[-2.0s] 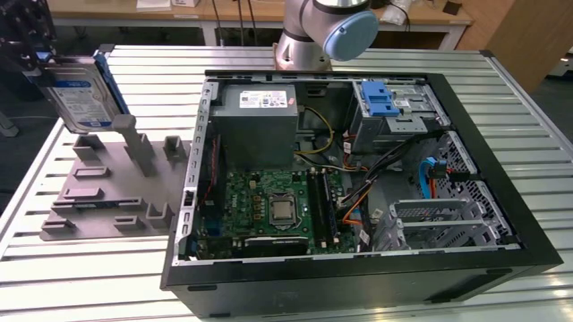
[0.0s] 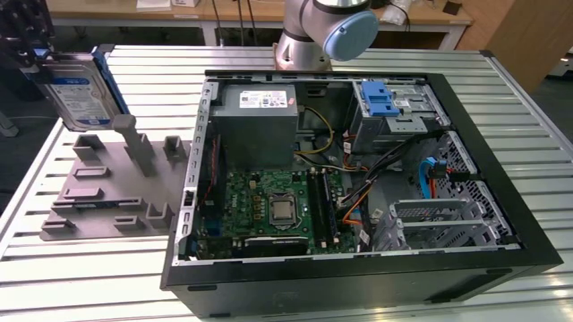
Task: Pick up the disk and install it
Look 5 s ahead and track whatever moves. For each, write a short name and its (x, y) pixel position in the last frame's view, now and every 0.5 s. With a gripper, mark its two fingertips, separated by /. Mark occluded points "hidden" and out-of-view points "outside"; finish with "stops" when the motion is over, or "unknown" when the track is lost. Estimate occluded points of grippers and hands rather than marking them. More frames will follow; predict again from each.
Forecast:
hard disk in blue caddy: (81, 93) (81, 93) (81, 92) (81, 92) (80, 91) (80, 90) (79, 88) (78, 87) (77, 86) (76, 84) (74, 81)
gripper: (54, 72)/(46, 83) (53, 72)/(46, 82) (53, 71)/(45, 82) (52, 70)/(45, 81) (52, 70)/(44, 80) (52, 69)/(44, 80) (50, 67)/(42, 78) (49, 66)/(41, 76) (49, 65)/(41, 75) (47, 62)/(39, 73) (45, 60)/(37, 70)

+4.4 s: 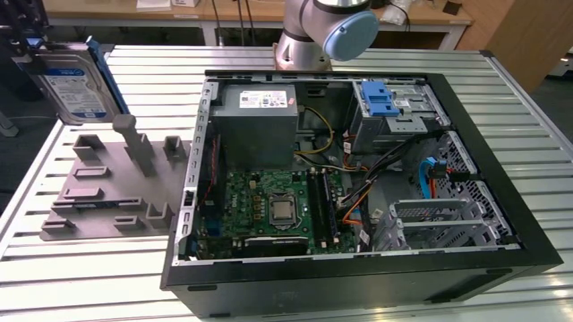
hard disk in blue caddy: (76, 84) (74, 82) (73, 80) (72, 79) (71, 77) (71, 76) (70, 74) (69, 72) (68, 70) (66, 68) (65, 66)
gripper: (48, 63)/(39, 74) (46, 60)/(37, 71) (44, 58)/(36, 68) (43, 55)/(34, 66) (42, 54)/(33, 64) (40, 52)/(32, 63) (39, 50)/(30, 61) (38, 48)/(29, 59) (37, 47)/(28, 57) (36, 45)/(27, 55) (34, 43)/(25, 53)

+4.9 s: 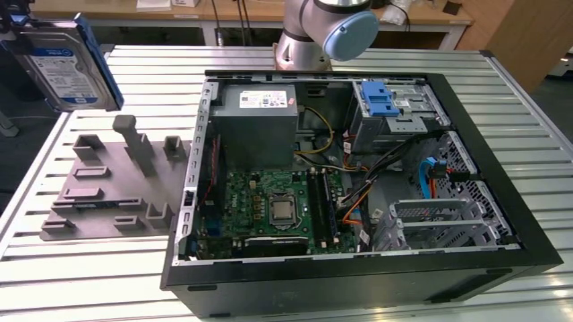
hard disk in blue caddy: (65, 66) (64, 63) (61, 60) (58, 55) (56, 50) (53, 46) (51, 42) (48, 38) (46, 32) (43, 27) (39, 21)
gripper: (35, 43)/(25, 54) (33, 40)/(23, 51) (30, 36)/(20, 46) (26, 30)/(16, 40) (22, 24)/(12, 35) (19, 20)/(8, 30) (16, 15)/(5, 25) (12, 10)/(1, 20) (8, 4)/outside outside outside

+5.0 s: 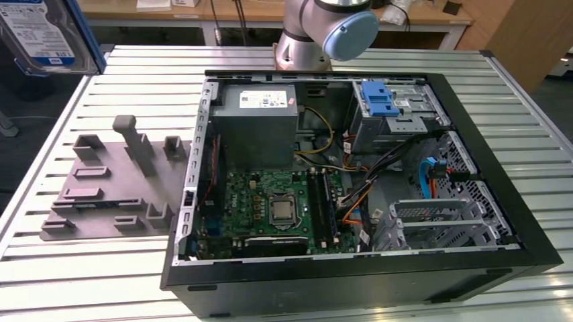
hard disk in blue caddy: (39, 21) (37, 18) (36, 18) (36, 19) (40, 19) (44, 20) (48, 20) (51, 20) (54, 20) (57, 20) (59, 20)

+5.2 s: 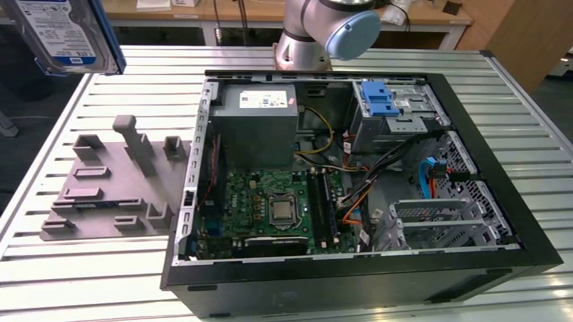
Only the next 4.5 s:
hard disk in blue caddy: (60, 20) (63, 20) (65, 20) (67, 20) (69, 20) (70, 20) (73, 20) (89, 20) (96, 20) (98, 20)

